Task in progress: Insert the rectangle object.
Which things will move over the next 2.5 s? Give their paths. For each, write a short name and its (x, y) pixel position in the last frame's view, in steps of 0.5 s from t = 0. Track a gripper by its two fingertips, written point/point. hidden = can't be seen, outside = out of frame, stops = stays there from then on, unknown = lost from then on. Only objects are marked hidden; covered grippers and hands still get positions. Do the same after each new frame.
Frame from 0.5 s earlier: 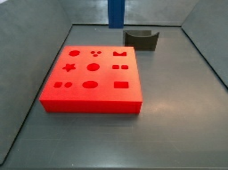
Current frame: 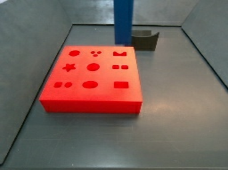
blue rectangular peg: (123, 10) (124, 25) (119, 40) (120, 48) (120, 56) (120, 64)
robot gripper: outside (111, 2)/(139, 1) (105, 26)/(132, 24) (107, 36)/(132, 35) (109, 46)/(132, 45) (110, 57)/(132, 55)

